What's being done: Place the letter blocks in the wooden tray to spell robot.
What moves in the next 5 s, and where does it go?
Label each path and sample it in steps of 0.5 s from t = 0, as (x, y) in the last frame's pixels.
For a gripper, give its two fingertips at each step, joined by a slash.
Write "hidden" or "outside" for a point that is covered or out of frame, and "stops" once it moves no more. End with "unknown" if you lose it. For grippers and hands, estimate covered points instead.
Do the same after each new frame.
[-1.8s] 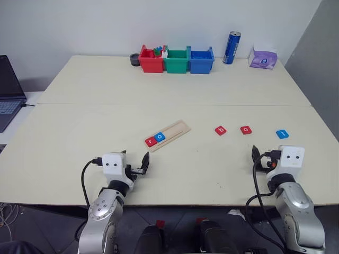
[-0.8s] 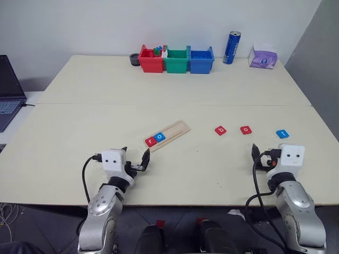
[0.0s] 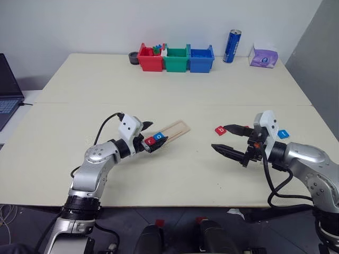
wooden tray: (167, 135) (167, 135) (167, 135) (167, 135) (167, 135) (174, 153) (179, 165) stops
red letter r block: (151, 141) (151, 141) (151, 141) (151, 141) (150, 141) (155, 155) (158, 163) stops
blue letter o block: (159, 137) (159, 137) (159, 137) (159, 137) (159, 137) (166, 153) (169, 163) stops
left gripper: (153, 123)/(168, 137) (148, 129)/(162, 143) (150, 133)/(162, 147) (151, 134)/(162, 149) (151, 134)/(161, 148) (159, 147)/(163, 165) (163, 155)/(164, 176) (163, 153)/(162, 174) (162, 151)/(161, 173) (162, 149)/(159, 172) (165, 131)/(170, 152)
right gripper: (211, 145)/(223, 126) (211, 148)/(223, 131) (212, 148)/(224, 130) (212, 147)/(225, 130) (212, 146)/(225, 129) (212, 151)/(223, 133) (212, 165)/(220, 142) (211, 170)/(218, 146) (210, 169)/(217, 144) (209, 167)/(216, 143) (207, 145)/(220, 128)

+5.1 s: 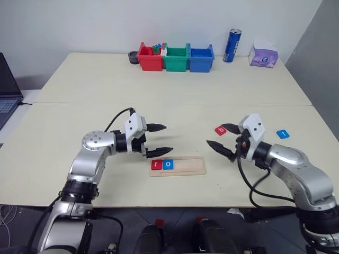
red letter b block: (221, 130) (221, 130) (221, 130) (221, 130) (222, 131) (232, 149) (238, 159) (235, 162) (231, 164) stops
left gripper: (167, 128)/(174, 148) (174, 128)/(184, 148) (176, 130)/(186, 149) (176, 129)/(186, 149) (177, 131)/(186, 152) (181, 139)/(189, 162) (186, 145)/(192, 170) (187, 146)/(192, 171) (189, 146)/(194, 171) (189, 146)/(194, 172) (187, 148)/(191, 174)
right gripper: (207, 140)/(221, 125) (209, 133)/(226, 122) (208, 132)/(224, 123) (212, 132)/(226, 124) (217, 135)/(227, 127) (228, 153)/(237, 146) (232, 163)/(242, 156) (229, 165)/(239, 158) (228, 162)/(246, 151) (230, 156)/(248, 143) (221, 170)/(228, 150)

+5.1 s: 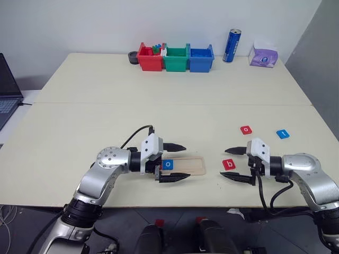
red letter b block: (229, 164) (229, 164) (230, 164) (211, 155) (185, 154) (178, 160) (179, 162) (179, 163) stops
left gripper: (186, 149)/(191, 175) (183, 153)/(186, 181) (185, 153)/(188, 181) (174, 150)/(177, 178) (152, 148)/(155, 174) stops
right gripper: (220, 173)/(225, 151) (222, 172)/(225, 151) (225, 169)/(226, 158) (205, 161)/(206, 150) (178, 159)/(180, 148) (172, 165)/(173, 155) (172, 168)/(173, 157) (172, 168)/(173, 157) (173, 169)/(174, 158) (172, 172)/(174, 156) (172, 172)/(174, 152)

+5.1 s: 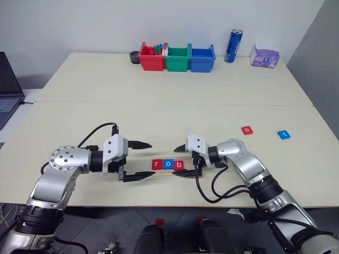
red letter o block: (246, 130) (246, 130) (246, 130) (246, 130) (246, 130) (246, 130) (246, 130) (246, 130) (243, 141) (239, 154) (230, 165)
left gripper: (152, 147)/(156, 173) (153, 146)/(156, 172) (153, 146)/(156, 172) (153, 146)/(156, 172) (154, 147)/(157, 173) (158, 143)/(162, 168) (174, 131)/(181, 156) (200, 121)/(212, 143) (199, 128)/(209, 151) (194, 138)/(203, 163) (195, 143)/(201, 168)
right gripper: (172, 173)/(174, 151) (171, 169)/(174, 147) (172, 168)/(175, 146) (175, 168)/(177, 146) (178, 167)/(181, 145) (187, 159)/(192, 138) (210, 143)/(221, 128) (237, 133)/(255, 124) (235, 143)/(250, 136) (233, 157)/(245, 150) (223, 164)/(237, 157)

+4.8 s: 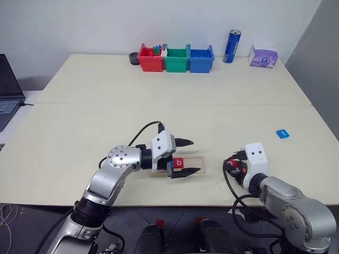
red letter o block: (231, 164) (229, 166) (228, 167) (228, 167) (228, 167) (226, 165) (198, 157) (192, 158) (190, 160) stops
left gripper: (194, 143)/(201, 169) (196, 141)/(202, 167) (196, 143)/(202, 169) (195, 146)/(199, 173) (194, 149)/(197, 178) (194, 151)/(195, 181) (170, 147)/(172, 174) (164, 147)/(166, 174) stops
right gripper: (226, 166)/(236, 160) (218, 162)/(238, 152) (221, 161)/(234, 142) (224, 171)/(227, 149) (224, 178)/(226, 156) (225, 172)/(226, 159) (197, 163)/(198, 152) (191, 164)/(192, 152) (189, 166)/(190, 155) (189, 168)/(189, 156) (189, 170)/(189, 152)

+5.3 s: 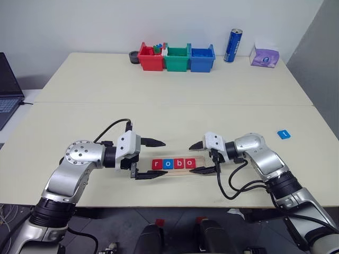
blue letter t block: (283, 134) (283, 134) (283, 134) (283, 134) (283, 134) (283, 134) (283, 134) (283, 134) (284, 134) (277, 134) (266, 136)
left gripper: (166, 144)/(168, 172) (166, 144)/(168, 172) (166, 144)/(168, 172) (166, 144)/(168, 172) (173, 140)/(176, 167) (198, 129)/(204, 155) (224, 118)/(232, 143) (228, 116)/(236, 141) (228, 116)/(237, 141) (227, 117)/(235, 142) (224, 119)/(231, 145)
right gripper: (189, 171)/(189, 149) (189, 171)/(189, 162) (187, 171)/(188, 170) (186, 166)/(186, 165) (197, 156)/(199, 153) (230, 143)/(240, 139) (262, 131)/(281, 126) (273, 130)/(292, 125) (273, 132)/(291, 126) (268, 135)/(283, 129) (262, 138)/(272, 133)

